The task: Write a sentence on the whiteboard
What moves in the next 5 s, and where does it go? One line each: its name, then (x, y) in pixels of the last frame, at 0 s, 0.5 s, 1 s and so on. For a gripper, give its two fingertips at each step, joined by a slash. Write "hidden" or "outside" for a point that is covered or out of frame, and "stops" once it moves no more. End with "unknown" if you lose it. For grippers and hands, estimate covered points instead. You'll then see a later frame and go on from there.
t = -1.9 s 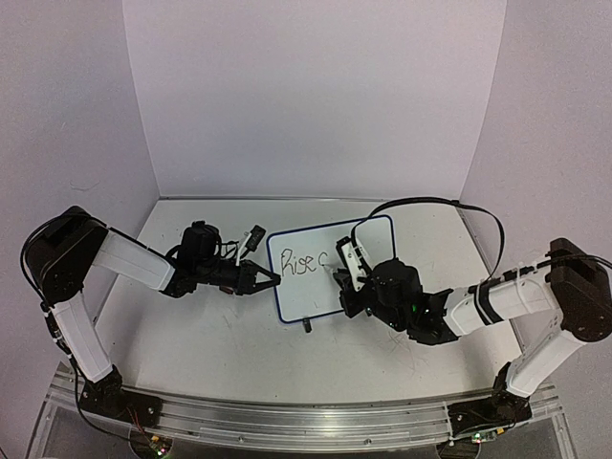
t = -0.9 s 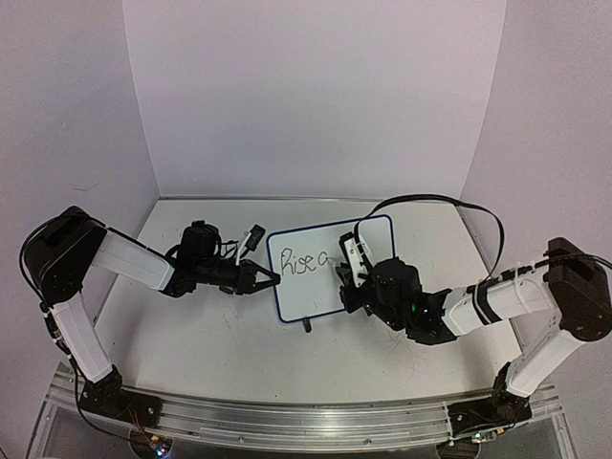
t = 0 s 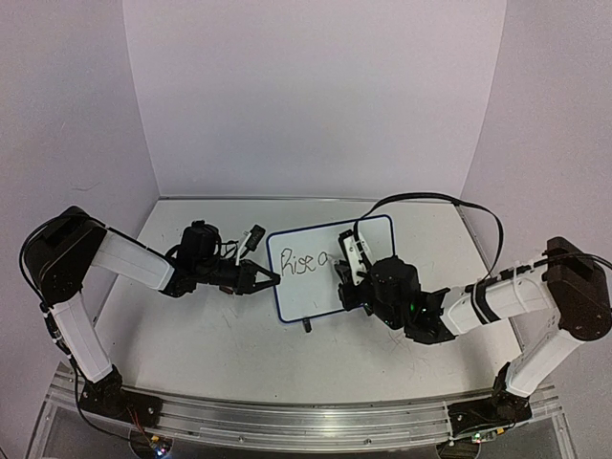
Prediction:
white marker pen: (337, 265) (338, 270) (338, 272) (343, 269) (358, 257) (339, 264) (340, 267) (343, 263) (344, 259) (342, 257) (341, 254)
right gripper: (335, 266)/(339, 260) (336, 271)/(340, 266) (336, 273)/(341, 268) (341, 270)/(346, 264) (356, 258)/(360, 253) (337, 265)/(341, 259) (337, 268)/(342, 262) (340, 264)/(345, 259) (341, 260)/(346, 255) (339, 258)/(344, 252) (338, 255)/(343, 250)

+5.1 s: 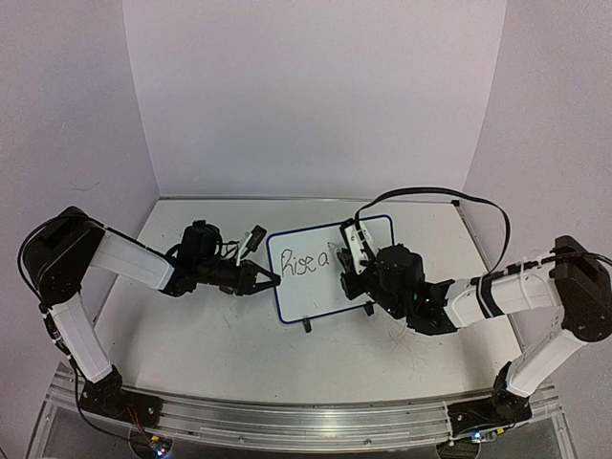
white marker pen: (340, 253) (341, 263) (341, 269) (341, 273) (341, 273) (341, 272) (342, 268) (344, 268) (345, 271) (344, 273) (352, 266)
right gripper: (338, 254)/(342, 250) (338, 263)/(343, 258) (338, 270)/(343, 264) (339, 274)/(343, 268) (339, 274)/(344, 268) (339, 272)/(344, 267) (340, 269)/(345, 264) (342, 269)/(347, 263) (342, 272)/(348, 266) (341, 274)/(346, 268) (349, 268)/(354, 262)

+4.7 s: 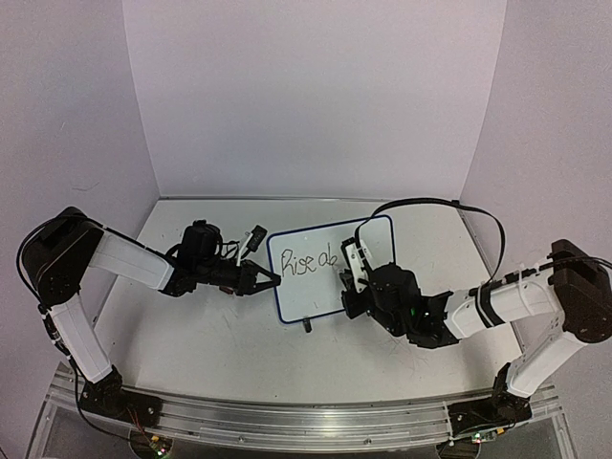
white marker pen: (342, 274) (358, 261) (352, 265) (351, 264) (351, 264) (350, 265) (351, 268) (354, 270) (355, 267) stops
right gripper: (339, 274)/(345, 270) (355, 263)/(361, 257) (349, 266)/(354, 261) (349, 264)/(354, 260) (349, 265)/(354, 260) (347, 266)/(352, 261) (348, 269)/(354, 264) (352, 270)/(356, 265) (353, 267)/(358, 262) stops

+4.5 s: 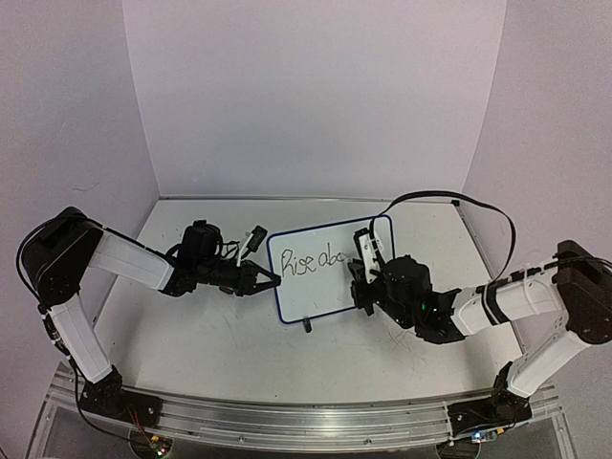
white marker pen: (351, 264) (354, 262) (357, 261) (358, 261) (356, 264) (356, 268) (356, 269) (357, 270) (360, 268) (362, 263) (368, 261)
right gripper: (348, 264)/(353, 259) (351, 263)/(357, 258) (355, 261)/(360, 256) (355, 262)/(360, 256) (353, 264)/(359, 259) (353, 268)/(359, 263) (354, 269)/(359, 264) (355, 270)/(360, 266) (357, 269)/(362, 263) (360, 263)/(365, 258) (365, 262)/(370, 256)

